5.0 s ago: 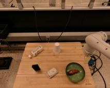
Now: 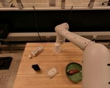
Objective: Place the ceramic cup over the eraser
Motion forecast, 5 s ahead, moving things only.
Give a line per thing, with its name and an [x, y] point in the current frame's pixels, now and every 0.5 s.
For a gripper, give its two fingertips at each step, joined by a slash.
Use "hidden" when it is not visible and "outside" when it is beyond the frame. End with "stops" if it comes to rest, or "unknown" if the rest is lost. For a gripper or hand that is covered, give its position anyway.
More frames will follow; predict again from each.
translucent white cup: [57, 48] [55, 48] [55, 47] [57, 50] [58, 51] [58, 51] [58, 51] [57, 51] [57, 50] stops
robot's right gripper: [64, 51]/[57, 44] [61, 51]/[55, 44] [60, 51]/[53, 45] [60, 51]/[54, 45] [60, 51]/[54, 44] [62, 52]/[55, 45] [60, 51]/[56, 47] [57, 49]/[57, 48] [57, 49]/[57, 48] [57, 48]/[57, 48] [57, 47]/[57, 47]

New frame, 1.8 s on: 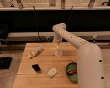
translucent white cup: [58, 51] [58, 51] [58, 51] [57, 51] [57, 50] [57, 50] [57, 50] [56, 50] [54, 50] [52, 50] [51, 50]
robot's right gripper: [60, 51]/[53, 44] [61, 51]/[54, 45] [61, 51]/[56, 46] [58, 49]/[56, 48] [57, 49]/[57, 48] [57, 48]/[57, 48] [57, 47]/[57, 47] [57, 47]/[56, 47] [55, 48]/[54, 47] [54, 48]/[53, 47] [51, 48]/[50, 48]

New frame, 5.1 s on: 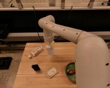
translucent white cup: [50, 50] [47, 52] [42, 55] [40, 55] [38, 56] [36, 58] [34, 63] [33, 65] [35, 66] [37, 67] [38, 68]
robot's right gripper: [50, 48]/[50, 48] [47, 50]/[46, 49] [43, 52]/[42, 51] [41, 53]/[39, 52] [39, 52]/[39, 52] [37, 55]/[36, 55] [34, 59]/[33, 59] [32, 62]/[31, 62] [34, 63]/[34, 63] [39, 64]/[33, 63] [43, 66]/[31, 64]

